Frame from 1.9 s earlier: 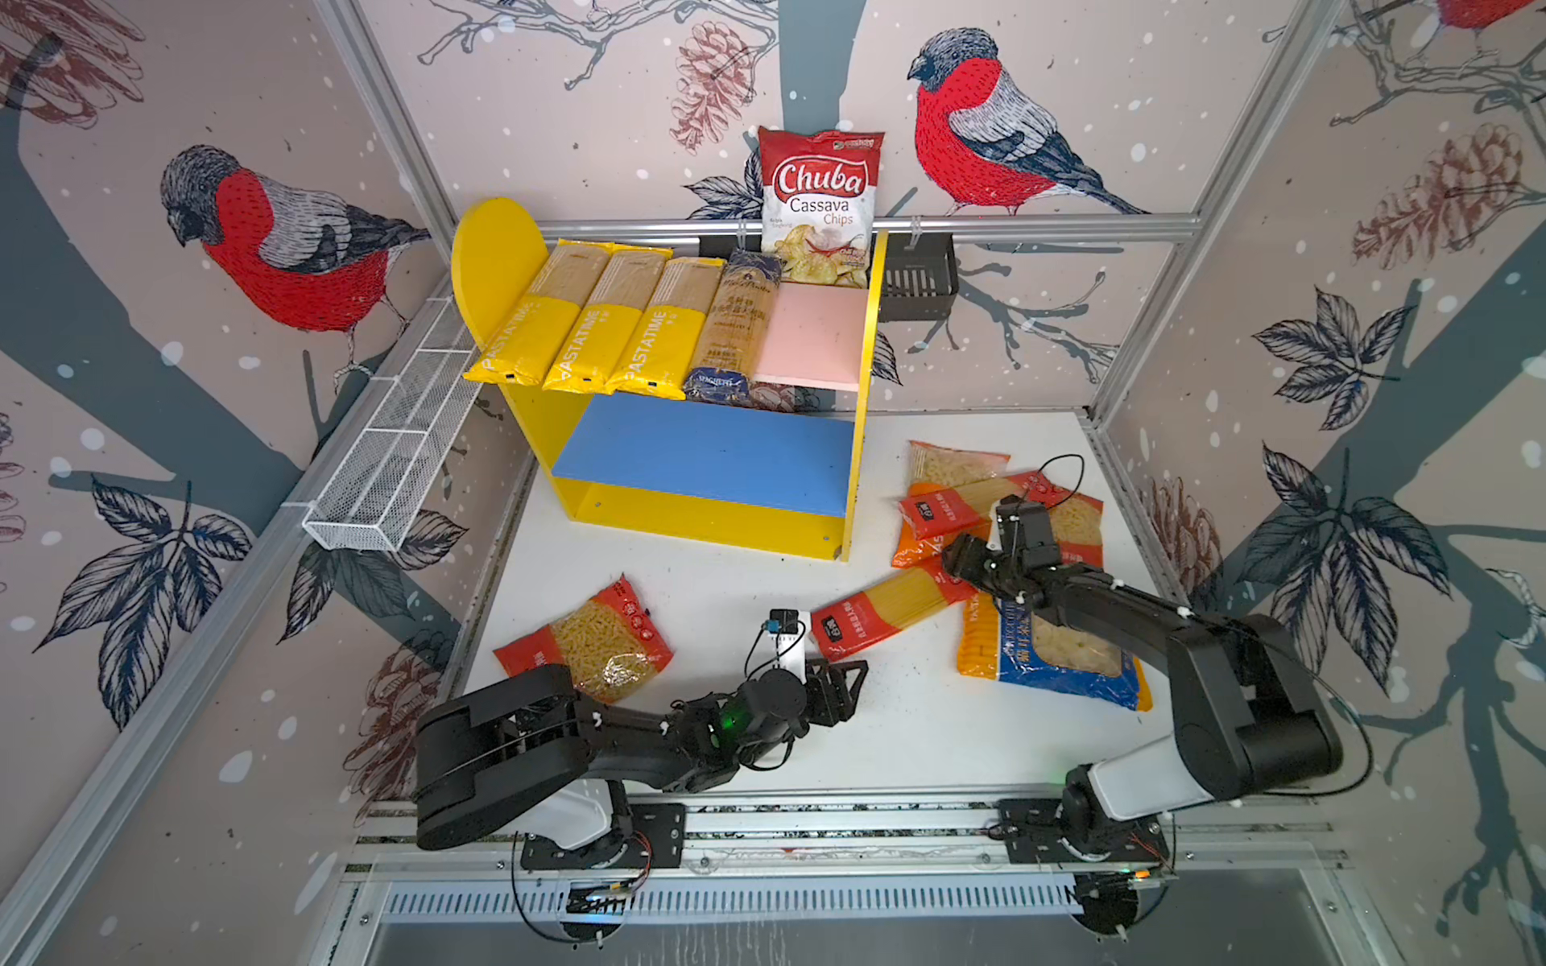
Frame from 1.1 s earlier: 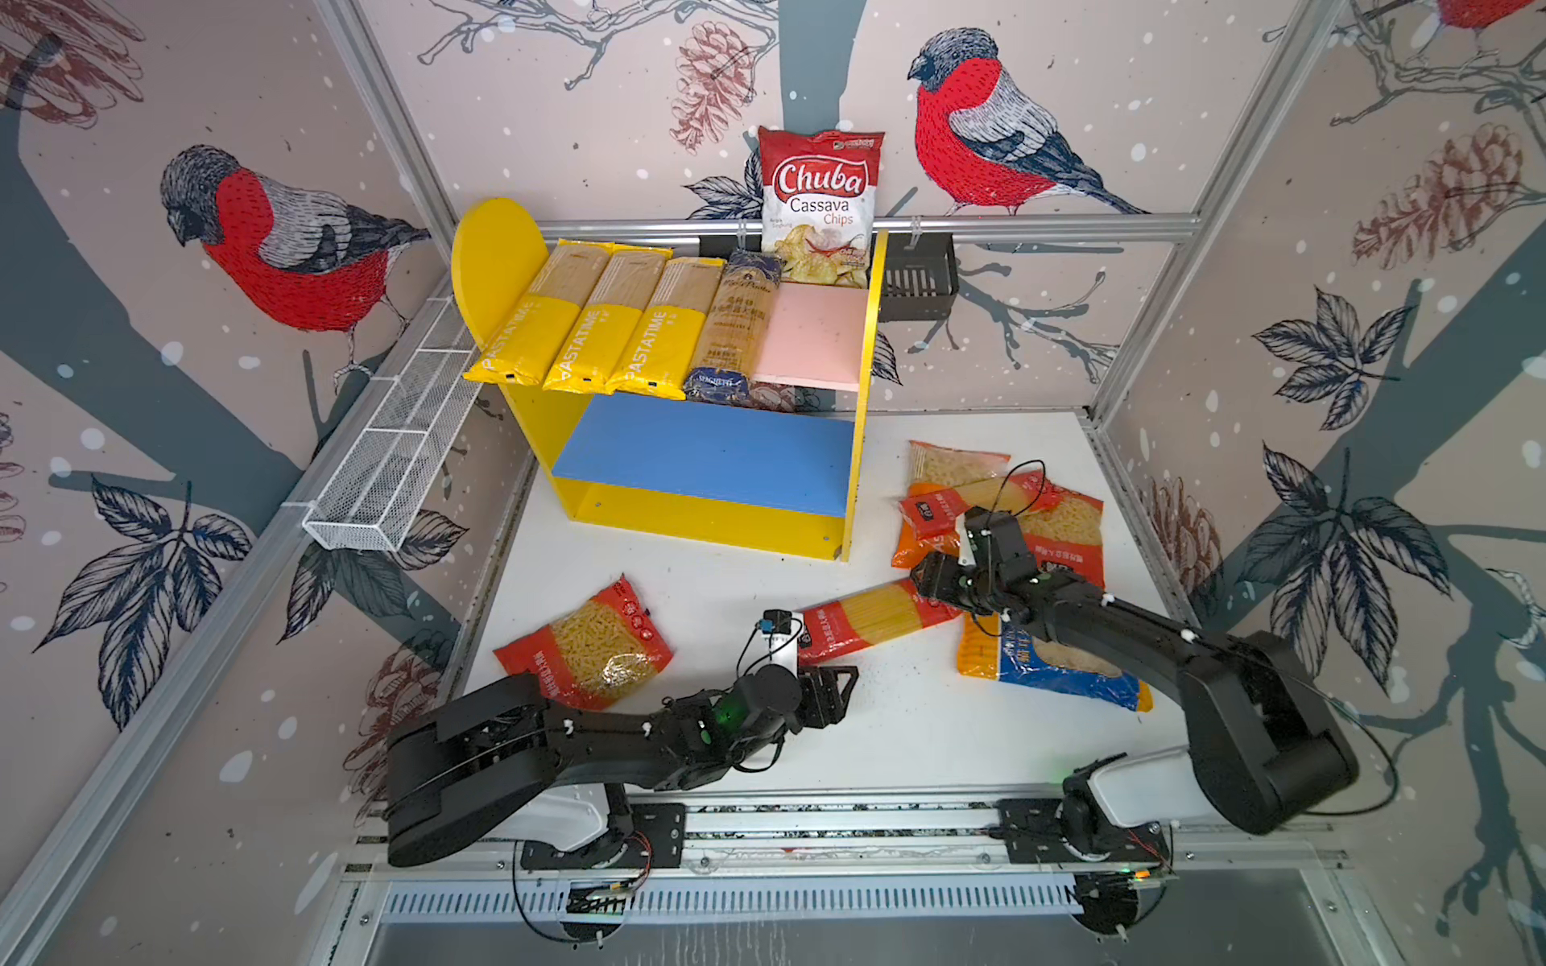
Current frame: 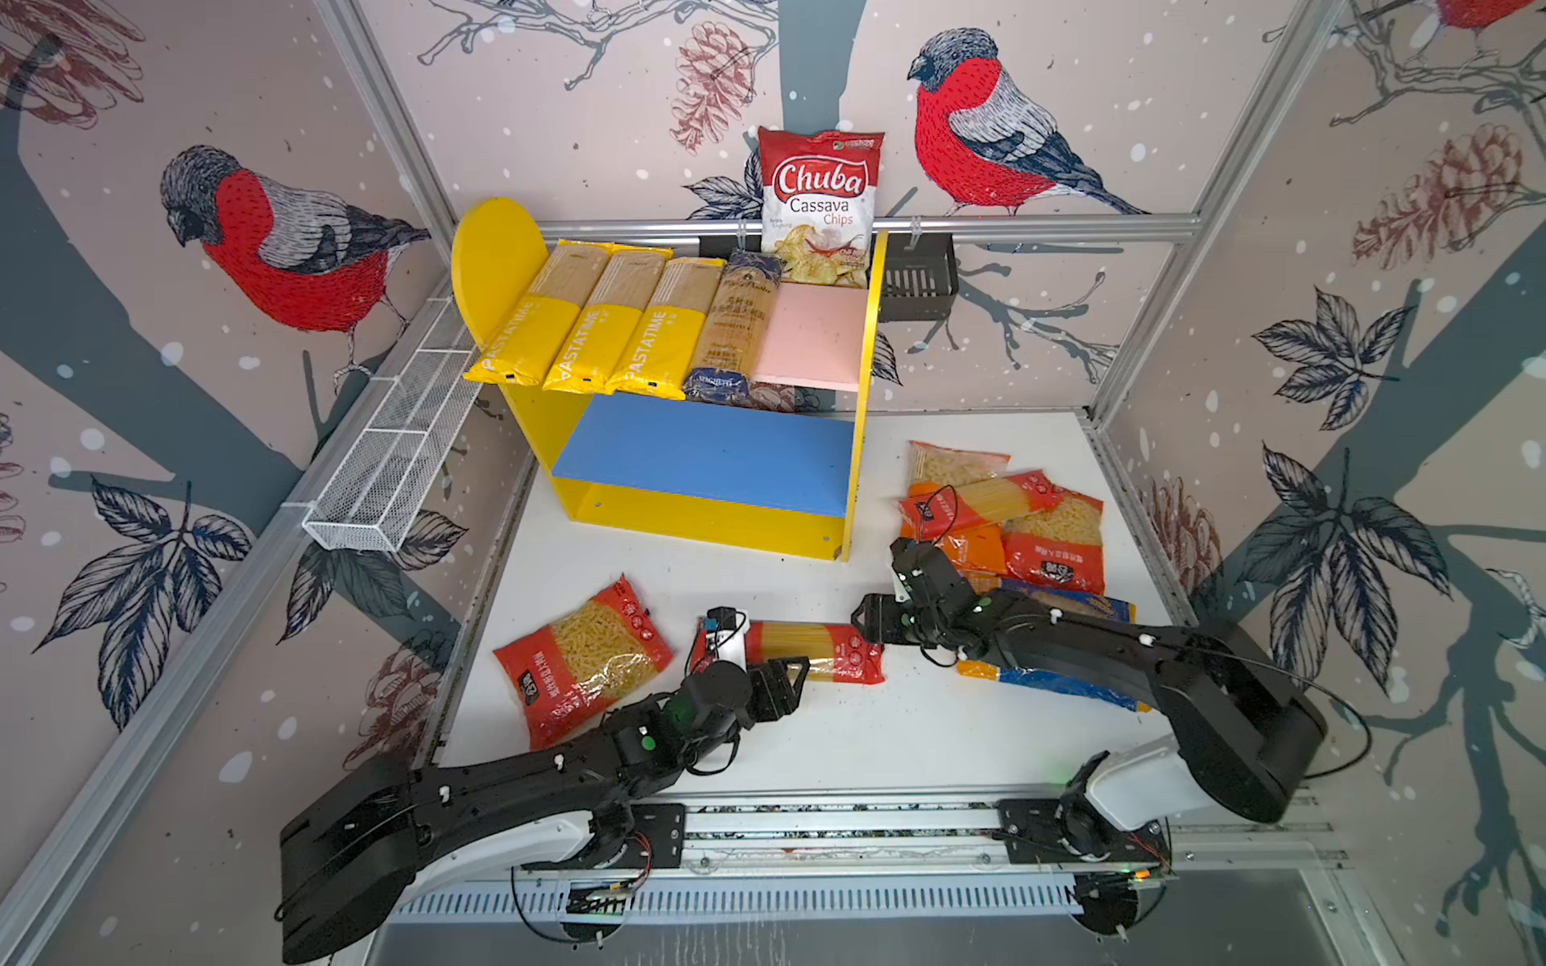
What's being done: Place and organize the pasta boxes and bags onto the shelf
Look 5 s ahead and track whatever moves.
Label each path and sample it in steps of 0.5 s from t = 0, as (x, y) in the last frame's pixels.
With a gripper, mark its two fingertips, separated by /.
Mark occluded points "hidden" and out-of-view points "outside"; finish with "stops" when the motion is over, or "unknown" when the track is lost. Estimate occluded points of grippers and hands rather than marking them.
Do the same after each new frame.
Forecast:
red spaghetti bag: (790, 650) (790, 652) (792, 659) (769, 651) (772, 652) (772, 653) (772, 654) (782, 643) (795, 615) (796, 574) (789, 569)
robot's left gripper: (773, 668)/(807, 662) (753, 680)/(781, 666) (746, 640)/(774, 628) (747, 677)/(775, 664) (747, 678)/(774, 663) (753, 679)/(776, 665) (751, 671)/(761, 664) (743, 638)/(756, 628) (737, 613)/(759, 600) (750, 588)/(768, 577) (775, 550)/(785, 550)
robot's right gripper: (853, 619)/(887, 621) (843, 634)/(869, 634) (836, 657)/(859, 653) (793, 658)/(799, 656) (831, 633)/(851, 630) (821, 655)/(840, 653) (799, 675)/(807, 674) (802, 663)/(804, 663) (813, 633)/(815, 633) (822, 600)/(823, 599) (821, 608)/(822, 606)

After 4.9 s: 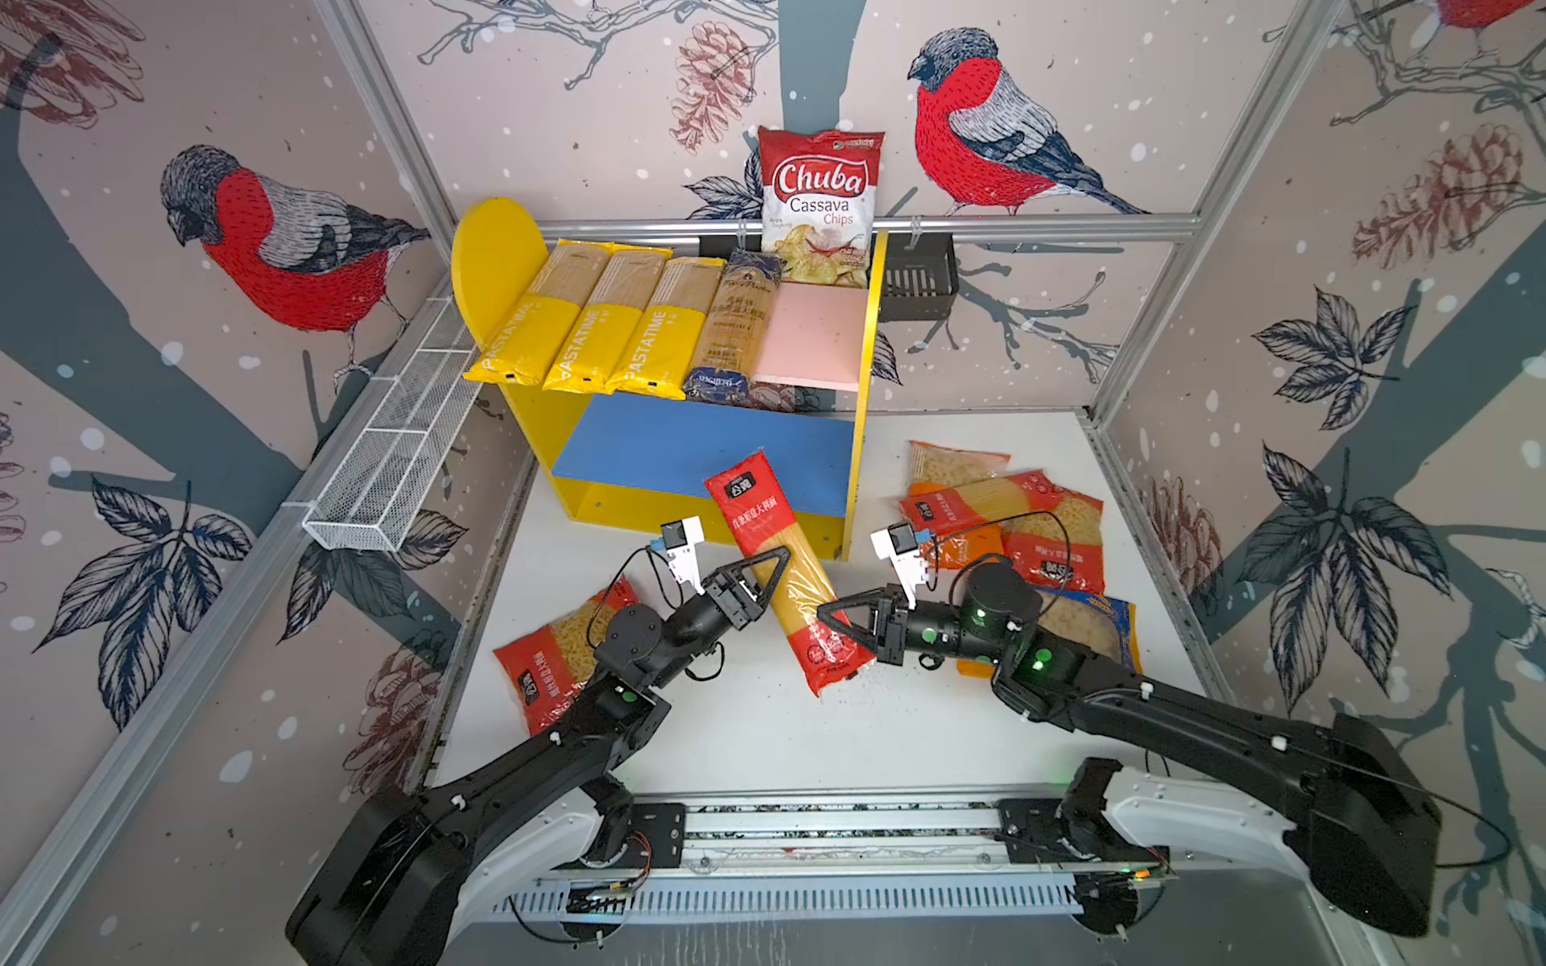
red spaghetti bag: (790, 570) (786, 564) (783, 560) (785, 567) (790, 529) (798, 447) (801, 386) (803, 346) (786, 329) (773, 324) (771, 326)
robot's left gripper: (775, 553)/(787, 551) (774, 545)/(780, 549) (774, 546)/(776, 549) (780, 553)/(783, 556) (788, 517)/(791, 521) (789, 419)/(793, 419) (754, 390)/(769, 383) (693, 440)/(717, 434) (683, 505)/(709, 497) (688, 511)/(713, 501) (693, 514)/(717, 504)
robot's right gripper: (820, 608)/(821, 607) (821, 606)/(821, 604) (818, 607)/(819, 605) (819, 617)/(822, 604) (816, 624)/(820, 607) (822, 535)/(824, 531) (814, 462)/(816, 463) (797, 387)/(798, 392) (768, 374)/(770, 379) (747, 371)/(749, 376) (748, 376)/(750, 380)

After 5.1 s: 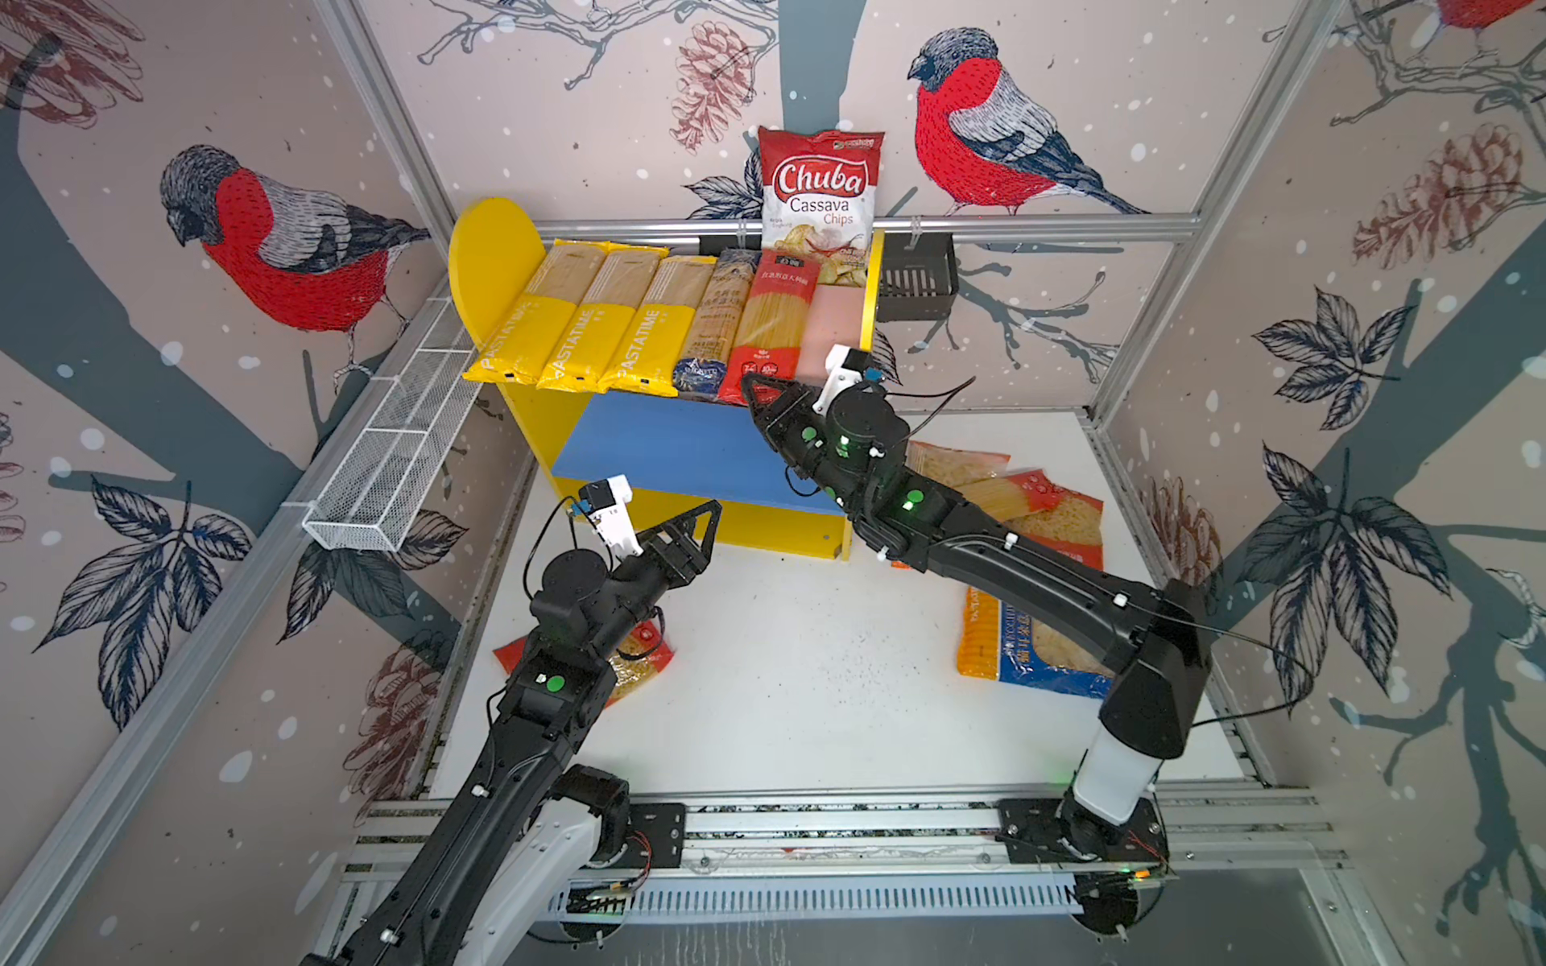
red spaghetti bag: (983, 502) (983, 502) (983, 502) (983, 502) (982, 502) (981, 502) (976, 521) (968, 552) (931, 590) (889, 621) (899, 613)
robot's left gripper: (694, 515)/(718, 505) (727, 531)/(751, 528) (804, 587)/(836, 599) (854, 611)/(888, 626) (843, 614)/(877, 627) (836, 612)/(870, 625) (829, 613)/(863, 626) (820, 623)/(852, 634) (800, 625)/(831, 628) (814, 649)/(848, 657) (846, 671)/(878, 679)
robot's right gripper: (745, 376)/(750, 385) (764, 435)/(783, 452) (877, 527)/(902, 540) (993, 529)/(1019, 556) (1010, 496)/(1025, 527) (994, 495)/(1003, 524) (998, 504)/(999, 510) (988, 531)/(989, 534) (917, 589)/(924, 599) (946, 555)/(971, 573) (949, 553)/(980, 567)

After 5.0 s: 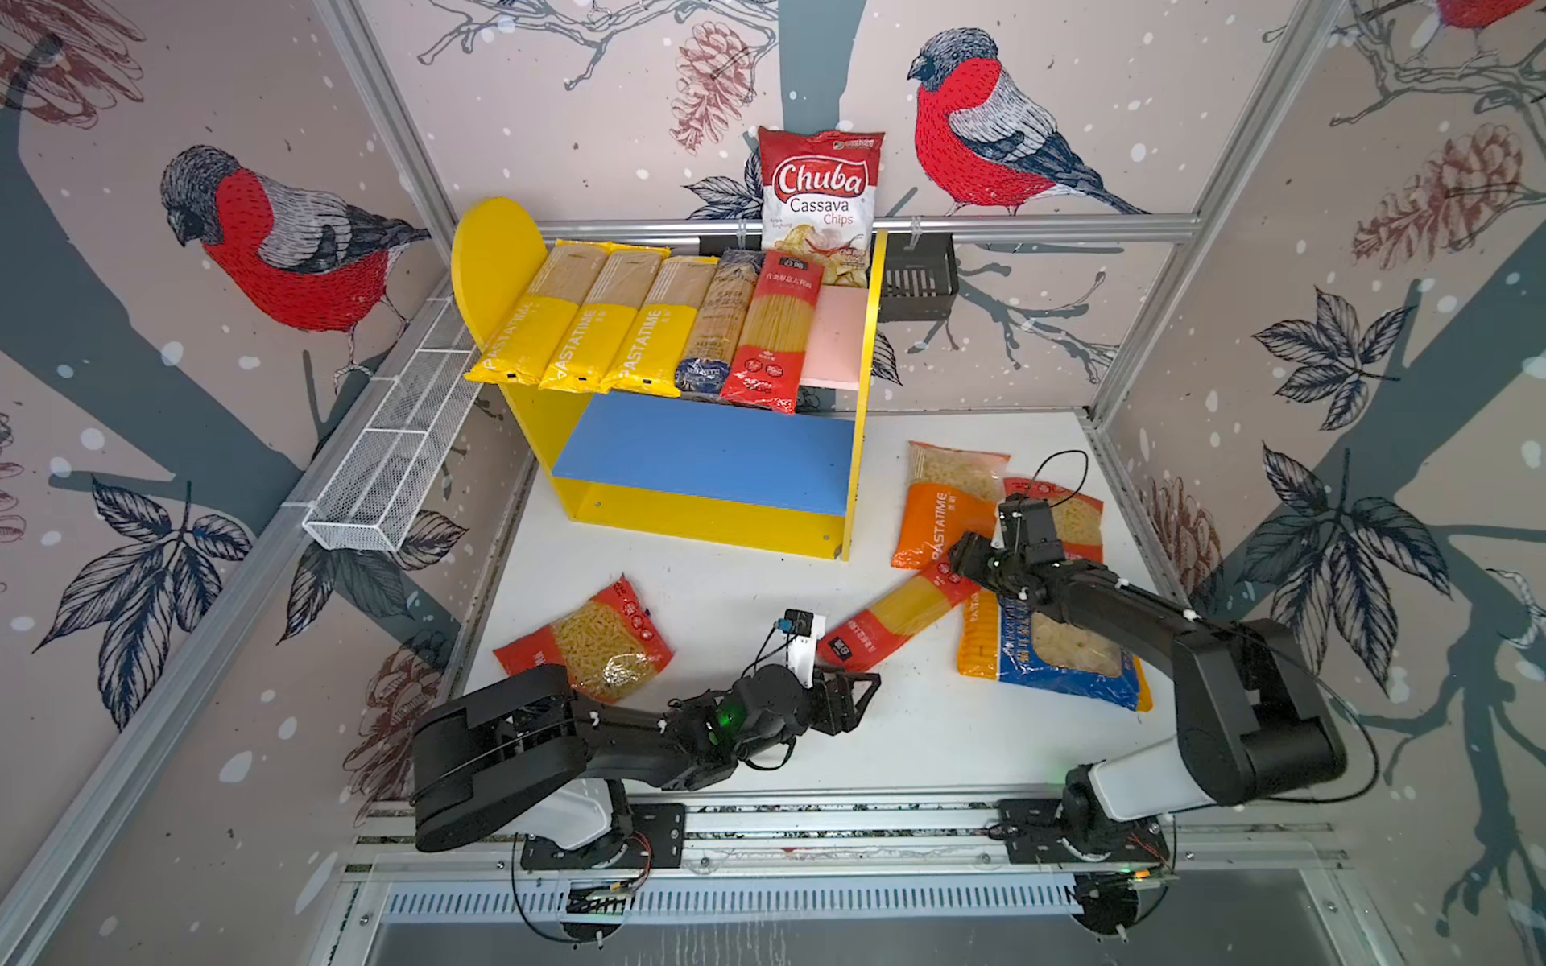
red spaghetti bag: (899, 613) (862, 638) (849, 643) (803, 644) (783, 640) (766, 644) (765, 648) stops
robot's left gripper: (846, 671)/(878, 679) (824, 673)/(854, 671) (813, 680)/(840, 671) (756, 615)/(781, 598) (742, 650)/(769, 634) (737, 664)/(762, 646) (732, 680)/(759, 660) (718, 657)/(741, 639) (726, 682)/(752, 664) (736, 674)/(746, 666) (729, 656)/(746, 642)
robot's right gripper: (949, 553)/(980, 567) (883, 607)/(913, 614) (888, 613)/(918, 619) (833, 666)/(862, 667) (818, 636)/(843, 630) (790, 661)/(811, 652) (821, 639)/(846, 634) (807, 691)/(830, 686) (799, 660)/(821, 659) (772, 673)/(781, 673) (780, 666)/(783, 666)

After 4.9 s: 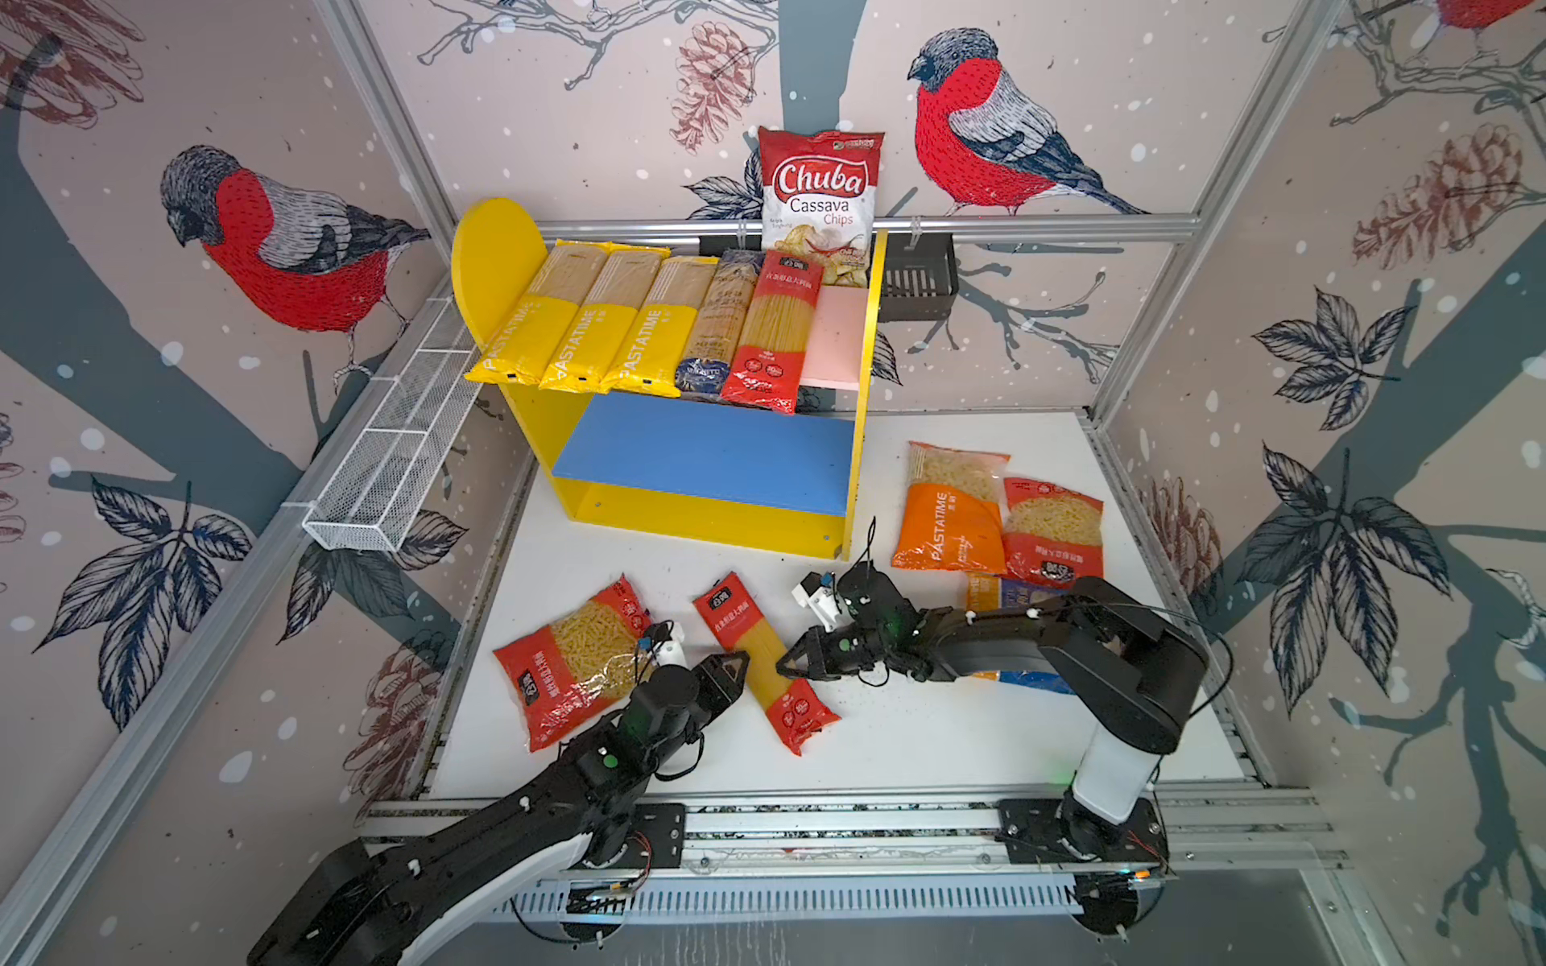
red spaghetti bag: (766, 662) (783, 640) (784, 599) (775, 575) (768, 563) (763, 560) (766, 530) (779, 447) (785, 408) (797, 385) (819, 337)
robot's left gripper: (733, 667)/(746, 655) (715, 626)/(737, 609) (726, 599)/(746, 589) (753, 557)/(767, 557) (759, 543)/(763, 546) (756, 542)/(759, 546) (759, 513)/(762, 517) (768, 409)/(772, 409) (779, 380)/(782, 377) (788, 358)/(791, 355) (746, 342)/(761, 332)
robot's right gripper: (777, 668)/(780, 668) (791, 650)/(793, 650) (802, 614)/(804, 613) (792, 599)/(794, 597) (792, 595)/(793, 593) (790, 598)/(794, 591) (791, 606)/(800, 590) (798, 557)/(803, 544) (802, 519)/(809, 508) (802, 480)/(805, 478) (814, 404)/(816, 408)

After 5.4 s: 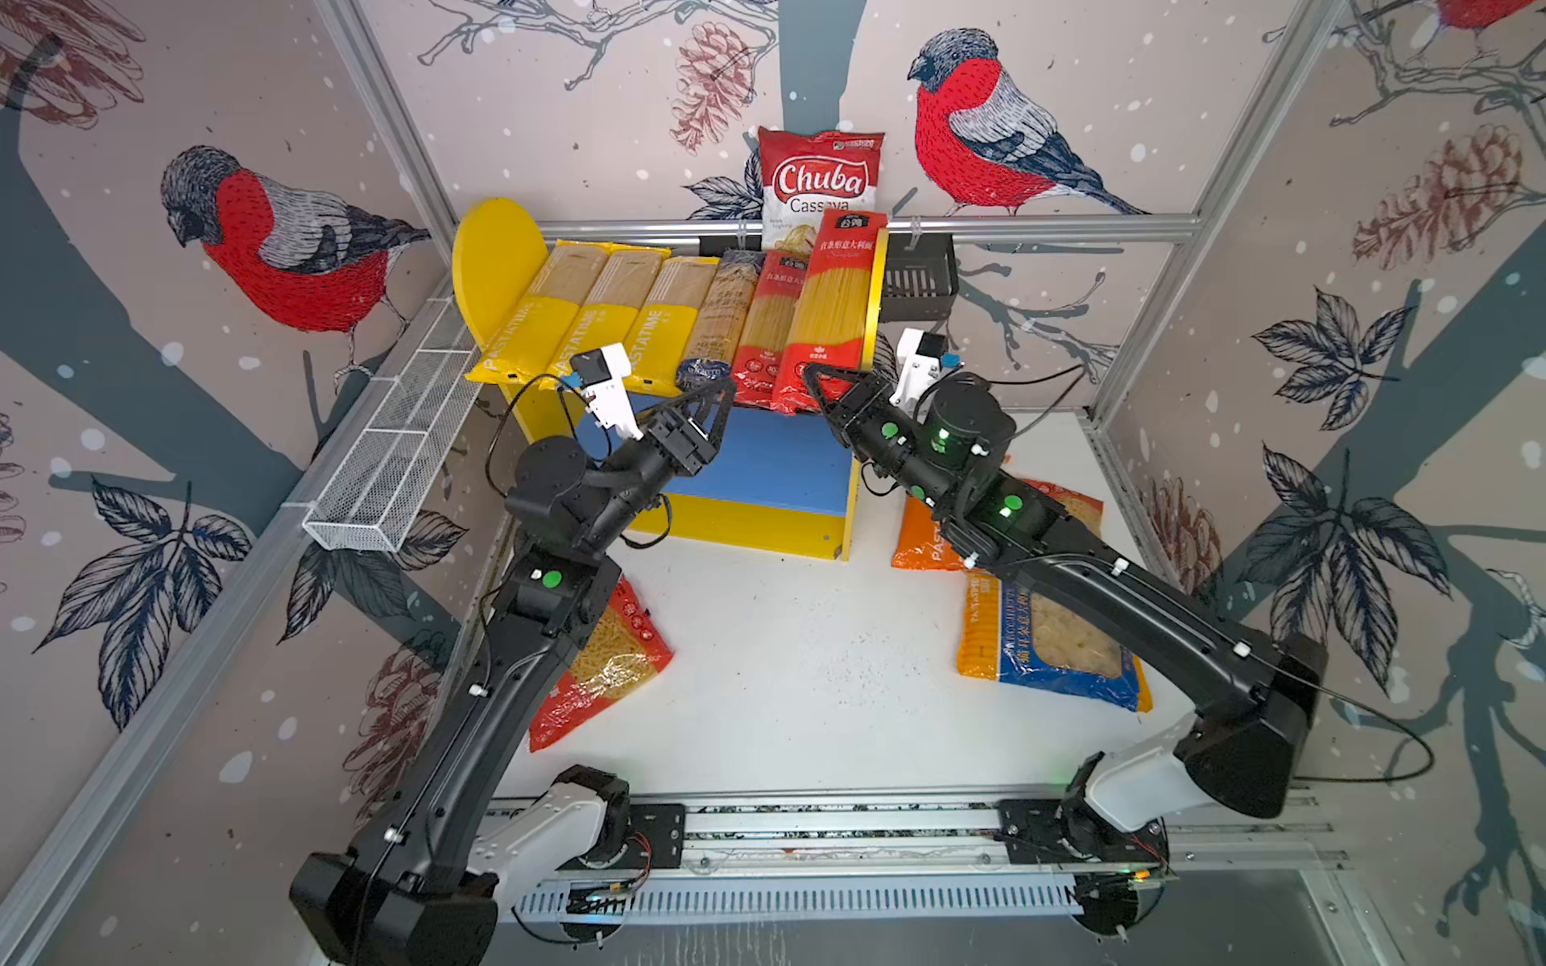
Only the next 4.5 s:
red short-pasta bag: (582, 659) (582, 659) (582, 659) (582, 659) (582, 659) (582, 659) (582, 659) (582, 659) (606, 657) (696, 646)
robot's left gripper: (710, 388)/(731, 382) (701, 451)/(724, 445) (728, 496)/(748, 489) (736, 515)/(758, 509) (742, 562)/(770, 558) (700, 614)/(736, 604) (695, 624)/(731, 612) (650, 598)/(685, 582) (654, 601)/(690, 586) (666, 588)/(702, 577)
robot's right gripper: (809, 365)/(812, 373) (814, 358)/(825, 378) (839, 371)/(844, 381) (844, 368)/(857, 391) (878, 459)/(895, 474) (797, 585)/(819, 591) (756, 621)/(779, 624) (674, 645)/(698, 647) (654, 663)/(659, 663) (750, 642)/(751, 642)

